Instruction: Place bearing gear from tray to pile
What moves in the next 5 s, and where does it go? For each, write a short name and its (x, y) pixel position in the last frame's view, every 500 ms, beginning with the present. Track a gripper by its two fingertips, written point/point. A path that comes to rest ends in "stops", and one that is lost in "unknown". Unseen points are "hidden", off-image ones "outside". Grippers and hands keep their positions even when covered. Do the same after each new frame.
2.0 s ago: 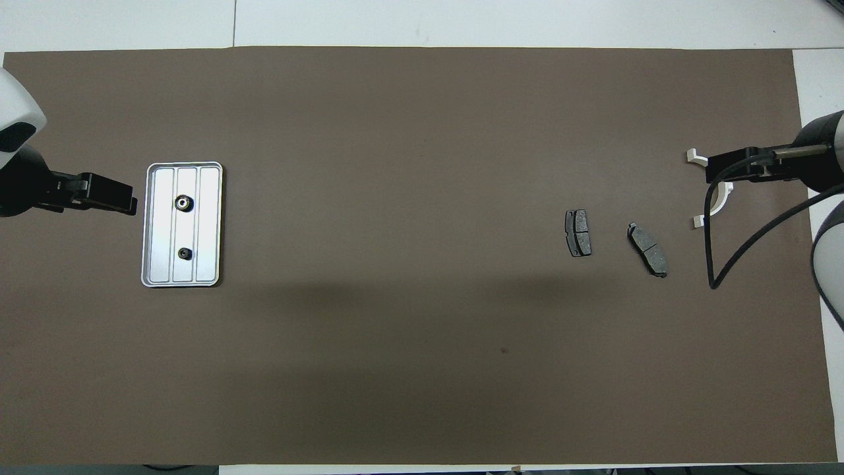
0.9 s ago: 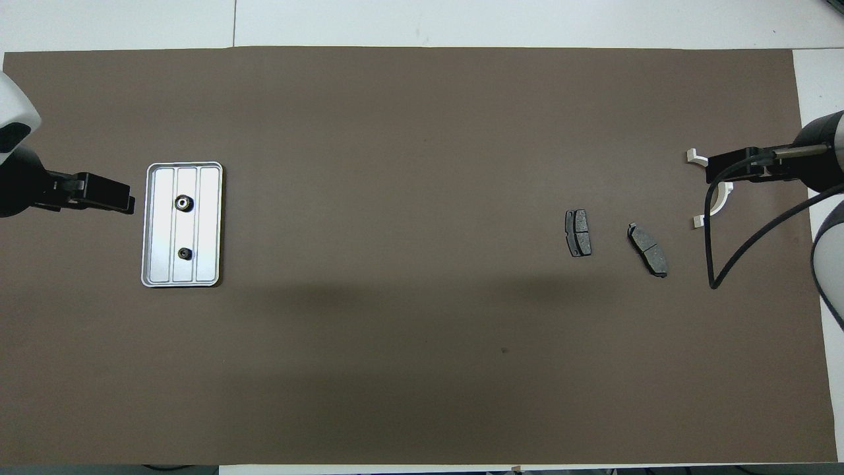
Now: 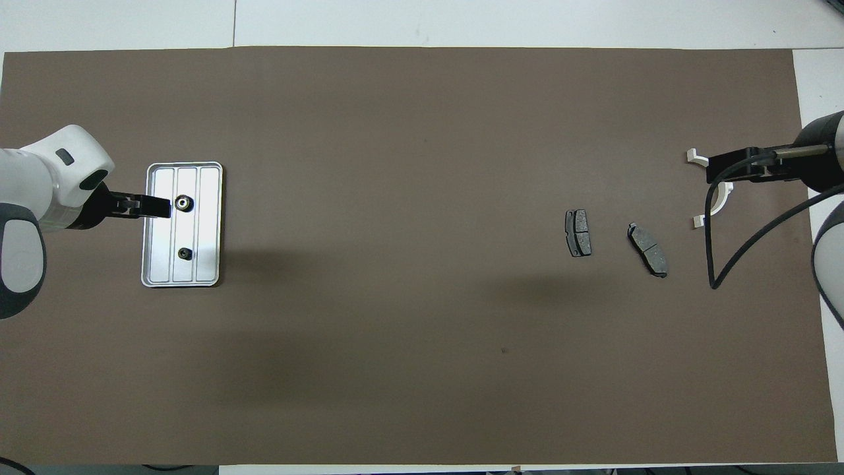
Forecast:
small black bearing gear: (185, 253) (185, 253) (185, 253) (185, 253) (185, 253) (185, 253) (185, 253) (185, 253) (185, 253) (185, 209) (263, 190)
robot's left gripper: (163, 208)/(108, 206) (165, 201)/(115, 198) (180, 220)/(133, 217) (188, 238)/(142, 236) (188, 248)/(143, 246) (202, 251)/(157, 249) (202, 251)/(160, 250) (200, 251)/(162, 250) (189, 248)/(178, 248) (171, 209)/(158, 209) (244, 189)/(230, 192)
robot's right gripper: (786, 171)/(713, 174) (788, 171)/(715, 174) (790, 172)/(717, 174) (786, 172)/(713, 174) (788, 174)/(715, 176) (771, 194)/(703, 196) (756, 204)/(692, 205) (741, 199)/(680, 200) (722, 205)/(662, 208) (711, 195)/(653, 198) (702, 196)/(646, 195)

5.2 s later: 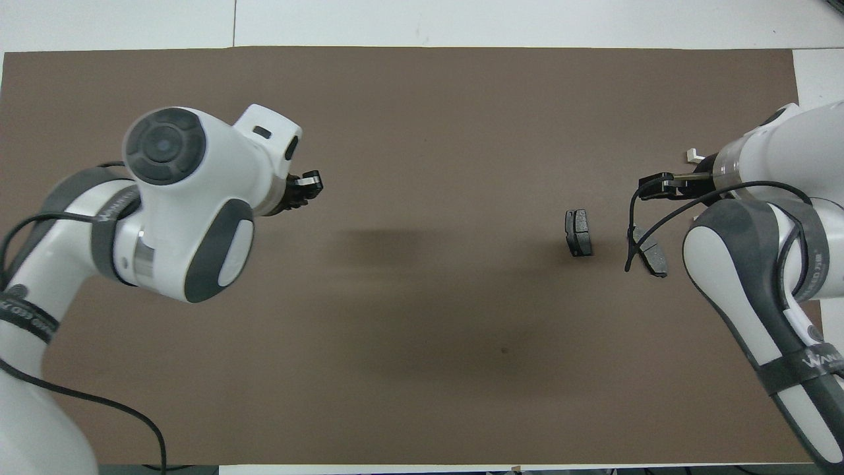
small black bearing gear: (314, 187) hidden hidden hidden (393, 234) (393, 234) (393, 234) (393, 234) (393, 234) hidden hidden
robot's left gripper: (299, 196)/(286, 201) (382, 197)/(371, 202) (403, 225)/(393, 229) (399, 229)/(388, 233) (404, 208)/(370, 223) (315, 161)/(264, 174) (197, 159)/(144, 162) (176, 161)/(126, 162) (162, 165)/(113, 164) (177, 175)/(130, 174) (191, 186)/(146, 184)
robot's right gripper: (702, 194)/(646, 193) (702, 193)/(647, 191) (700, 198)/(646, 185) (698, 201)/(645, 183) (697, 201)/(644, 183) (686, 203)/(633, 187) (625, 219)/(575, 197) (547, 239)/(502, 213) (494, 234)/(451, 204) (441, 231)/(403, 200) (415, 225)/(378, 196)

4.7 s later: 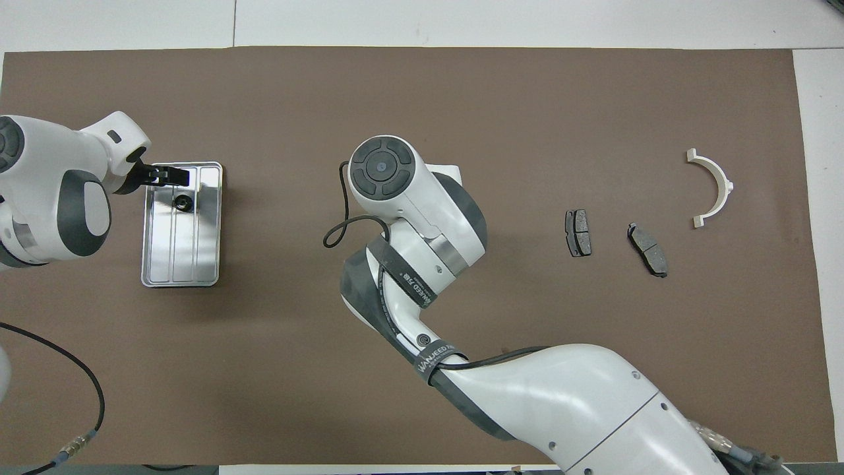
larger black bearing gear with silver centre: (185, 203) (185, 203) (185, 203) (185, 203) (185, 203) (185, 203) (185, 203) (185, 203) (185, 203) (185, 200) (187, 177)
robot's left gripper: (181, 178)/(135, 177) (197, 186)/(152, 185) (194, 197)/(149, 195) (200, 213)/(155, 212) (198, 210)/(154, 209) (197, 205)/(152, 203) (195, 205)/(157, 204) (194, 202)/(160, 201) (197, 201)/(171, 201) (193, 199)/(176, 200) (181, 175)/(163, 176)
robot's right gripper: (428, 227)/(391, 197) (415, 225)/(378, 196) (406, 231)/(369, 203) (411, 239)/(376, 213) (408, 237)/(379, 216) (402, 232)/(388, 222) (402, 233)/(387, 223) (399, 232)/(390, 225) (417, 226)/(408, 219) (497, 177)/(485, 172) (608, 142)/(594, 140)

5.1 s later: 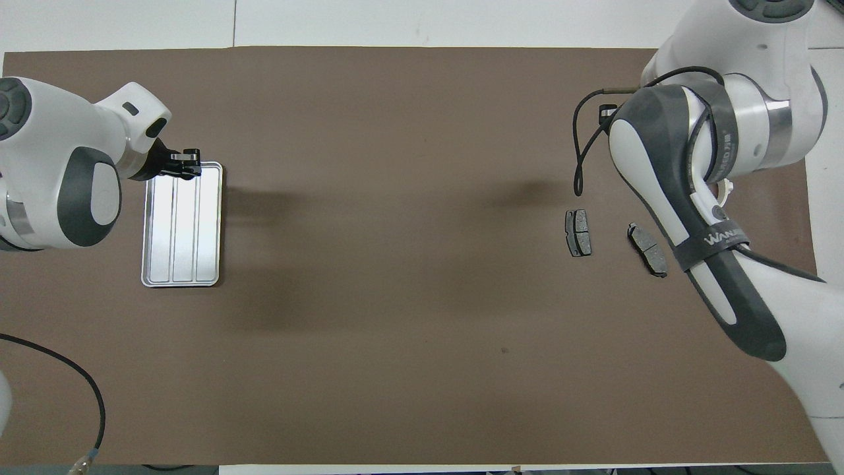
larger black bearing gear with silver centre: (189, 168) (309, 168) hidden hidden hidden hidden hidden (398, 239) (398, 239) (398, 239) hidden
robot's left gripper: (193, 168)/(175, 170) (307, 179)/(288, 185) (385, 207)/(368, 216) (399, 218)/(383, 225) (407, 231)/(392, 238) (406, 235)/(391, 242) (411, 222)/(381, 237) (396, 178)/(353, 201) (270, 156)/(208, 169) (82, 180)/(7, 176) (108, 189)/(39, 183)
robot's right gripper: (632, 139)/(618, 138) (660, 145)/(647, 145) (654, 152)/(643, 153) (649, 155)/(638, 155) (648, 154)/(636, 154) (649, 154)/(634, 154) (662, 154)/(617, 155) (660, 151)/(613, 152) (609, 171)/(557, 162) (513, 213)/(466, 190) (460, 239)/(414, 216)

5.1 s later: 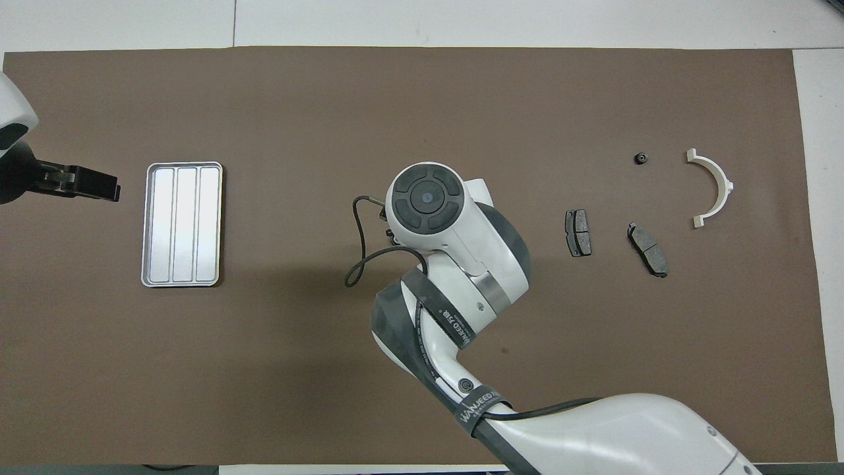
robot's left gripper: (110, 191)/(41, 185) (97, 186)/(25, 179) (110, 173)/(39, 165) (110, 164)/(40, 157) (126, 159)/(60, 152) (124, 146)/(57, 139) (126, 144)/(58, 136) (154, 155)/(87, 146) (145, 180)/(75, 172) (125, 186)/(52, 178) (87, 208)/(10, 203)
robot's right gripper: (449, 246)/(404, 223) (426, 255)/(386, 233) (422, 255)/(383, 232) (423, 254)/(385, 233) (423, 256)/(388, 236) (416, 251)/(397, 240) (414, 249)/(400, 241) (440, 229)/(425, 221) (525, 189)/(506, 184) (608, 163)/(588, 162) (624, 161)/(606, 160)

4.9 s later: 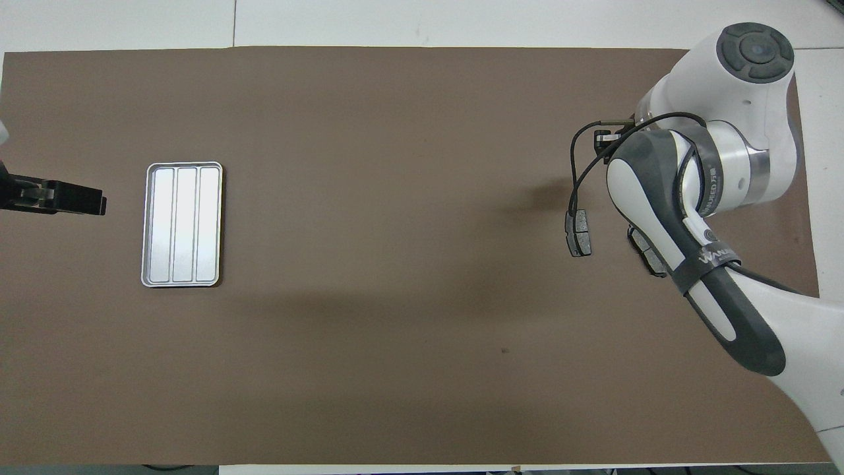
robot's left gripper: (88, 207)/(11, 202) (84, 221)/(7, 217) (80, 221)/(3, 218) (91, 220)/(18, 217) (93, 220)/(19, 217) (104, 222)/(31, 217) stops
robot's right gripper: (626, 160)/(608, 159) (607, 165)/(590, 164) (596, 165)/(580, 164) (596, 164)/(580, 163) (596, 164)/(580, 163) (605, 165)/(568, 163) (611, 162)/(567, 160) (634, 160)/(588, 156) (640, 160)/(593, 156) (646, 159)/(599, 154) (654, 157)/(606, 151)

